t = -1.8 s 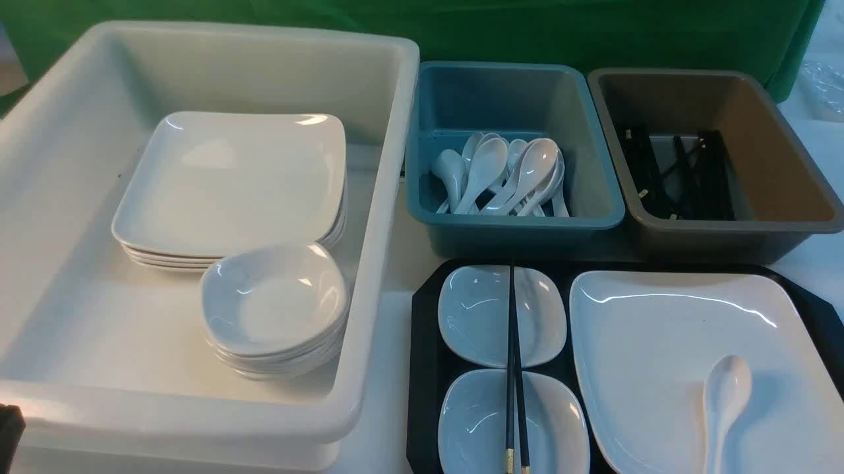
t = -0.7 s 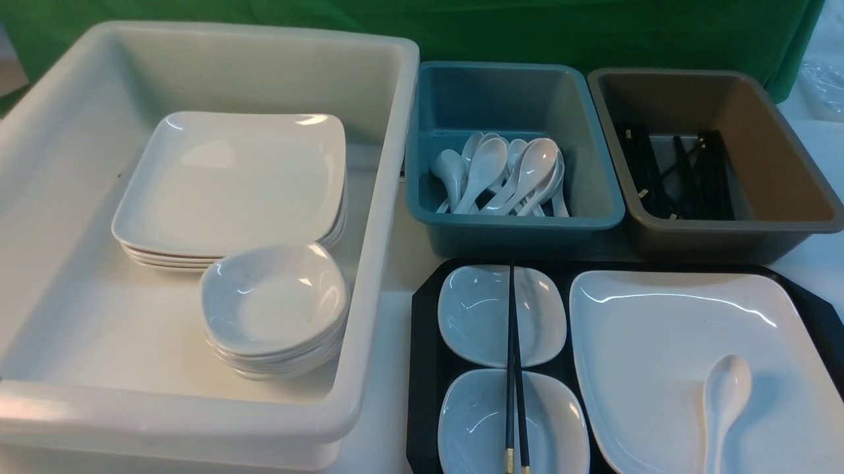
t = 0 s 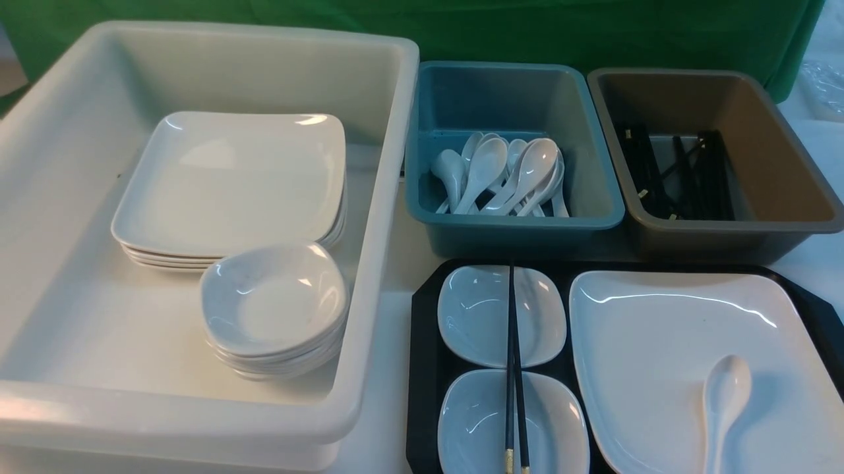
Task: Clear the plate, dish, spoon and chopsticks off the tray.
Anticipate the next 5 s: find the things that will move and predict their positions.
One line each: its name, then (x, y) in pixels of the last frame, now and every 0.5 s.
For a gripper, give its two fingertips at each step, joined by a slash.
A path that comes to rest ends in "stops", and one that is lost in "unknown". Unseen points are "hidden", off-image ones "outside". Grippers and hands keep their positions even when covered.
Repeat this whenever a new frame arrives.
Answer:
white ceramic spoon: (724, 413) (724, 413) (724, 413) (724, 413) (724, 413) (722, 414) (719, 395) (676, 210) (571, 132) (513, 161) (512, 162)
robot's left gripper: outside outside (174, 281)/(174, 281) (395, 324)/(395, 324) (502, 372)/(503, 372) (592, 304)/(592, 304) (592, 302)/(592, 302) (513, 184)/(513, 184) (449, 146)/(449, 146) (440, 194)/(440, 194) (398, 298)/(398, 298)
robot's right gripper: outside outside outside (781, 403)/(804, 405) (683, 439)/(733, 442) (682, 442)/(727, 446) (697, 451)/(713, 451) (673, 237)/(689, 238) (553, 95)/(570, 99) (584, 114)/(593, 114) (539, 373)/(577, 362)

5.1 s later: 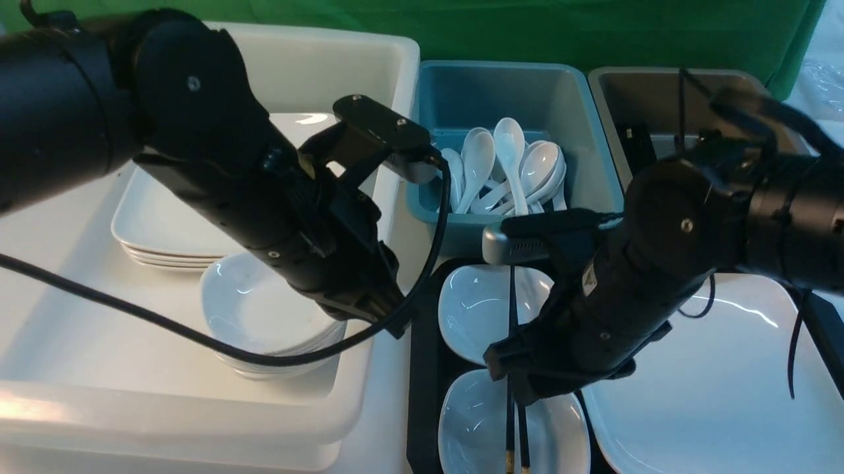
pair of black chopsticks: (516, 379) (516, 379) (524, 385) (542, 384) (600, 280) (692, 145) (698, 157) (704, 169) (707, 175) stops
robot's left gripper: (393, 308)/(393, 308) (392, 306)/(393, 307) (395, 301)/(395, 301) (411, 302)/(411, 302) (473, 239)/(473, 239) (549, 50)/(549, 50) (590, 114)/(590, 114) (583, 156)/(583, 156) (513, 299)/(513, 299) (474, 362)/(478, 366) (457, 370)/(493, 408)
robot's right gripper: (519, 388)/(560, 378) (495, 422)/(536, 414) (506, 413)/(513, 412) (528, 396)/(535, 395) (578, 316)/(585, 316) (684, 151)/(690, 154) (695, 135)/(699, 139) (683, 133)/(710, 159) (810, 25)/(813, 26) (828, 277)/(831, 277) (843, 365)/outside

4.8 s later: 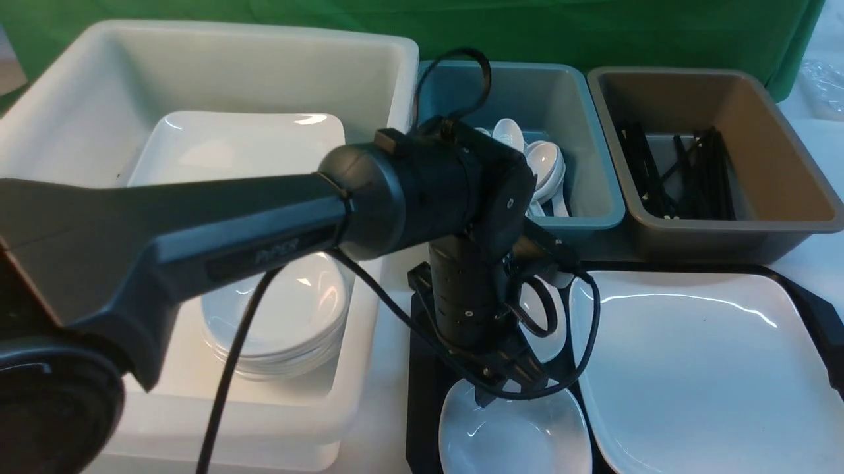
small white dish: (516, 433) (518, 438) (549, 403) (475, 330) (318, 248) (260, 236) (268, 272) (273, 294) stops
robot's left gripper: (463, 363)/(491, 391) (462, 386)/(493, 417) (491, 386)/(496, 390) (486, 195)/(490, 197) (198, 147)/(201, 146) (191, 260)/(194, 257) (191, 304)/(220, 281) (170, 194)/(200, 184) (495, 257)/(497, 258) (523, 324)/(557, 373) (515, 338)/(534, 373)
robot's right gripper: (836, 366)/(839, 364) outside outside outside (711, 128)/(713, 126) (460, 183)/(462, 181) (399, 191)/(402, 188) (502, 168)/(506, 164) outside outside (809, 300)/(811, 299)

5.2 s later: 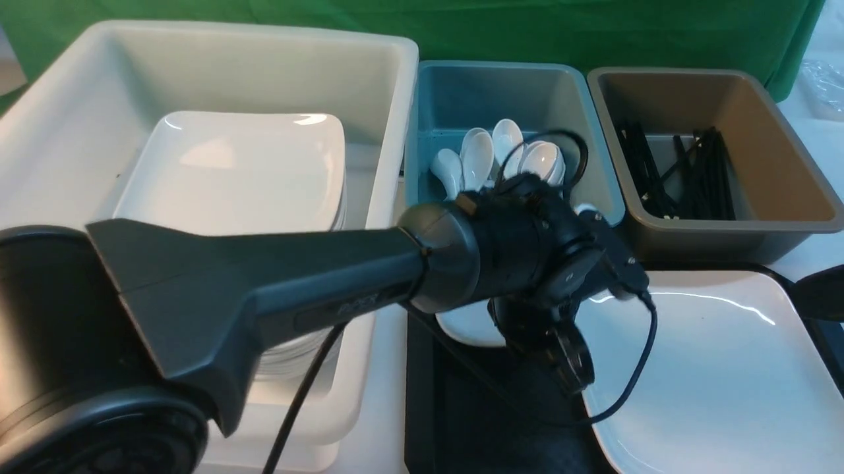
small white dish: (498, 298) (473, 157) (262, 163) (247, 236) (270, 283) stops
large white square plate: (709, 381) (709, 381) (709, 381) (709, 381) (709, 381) (709, 381) (709, 381) (709, 382) (709, 386) (705, 386) (658, 299)
robot's left gripper: (527, 344)/(532, 353) (561, 211)/(563, 213) (271, 97)/(274, 99) (287, 269)/(289, 270) (282, 270)/(326, 296) (368, 204)/(395, 208) (576, 229)/(582, 231) (558, 285)/(604, 303) (569, 288)/(608, 303) (587, 293)/(600, 299) (606, 153)/(610, 155)
robot's right gripper: (805, 298)/(807, 297) (790, 258)/(793, 257) (606, 162)/(607, 161) (473, 118)/(475, 118) (477, 123)/(479, 122) (675, 106)/(679, 104) outside outside outside outside outside

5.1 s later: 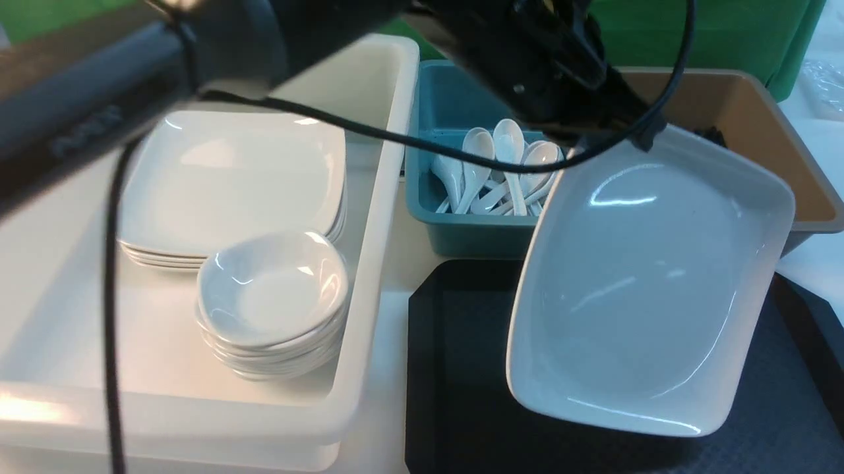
large white square plate: (648, 279) (510, 116) (255, 35) (225, 112) (219, 146) (227, 174) (231, 180) stops
robot's left gripper: (603, 129)/(607, 131) outside outside (53, 112)/(55, 109) (104, 165)/(107, 161) (114, 222)/(155, 192) (82, 161)/(128, 141) (212, 91)/(213, 91) (158, 254)/(158, 254) (171, 370)/(171, 370) (155, 335)/(155, 335)
robot's right gripper: outside (832, 60)/(835, 59) (533, 40)/(536, 39) (396, 40)/(399, 38) (387, 49)/(390, 48) (385, 48)/(389, 46) (398, 68)/(402, 67) outside outside outside outside

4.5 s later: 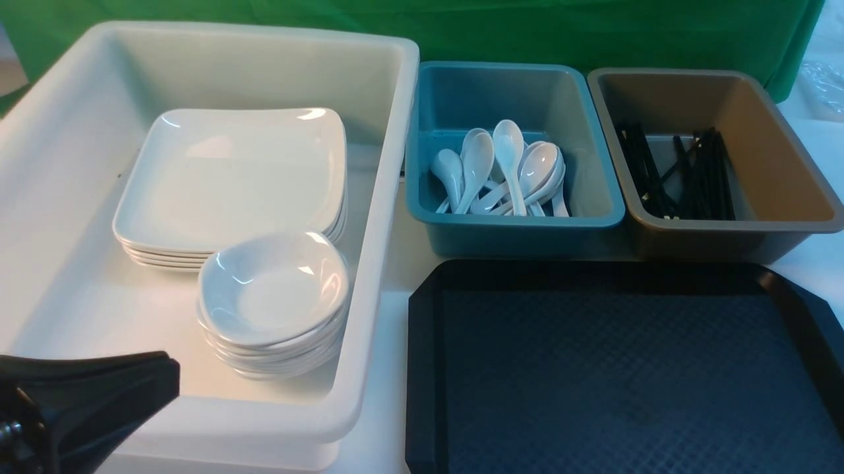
robot's left gripper: (171, 370)/(171, 370) (155, 335)/(155, 335) (147, 334)/(148, 334) (2, 341)/(3, 342) (3, 414)/(3, 414) stops

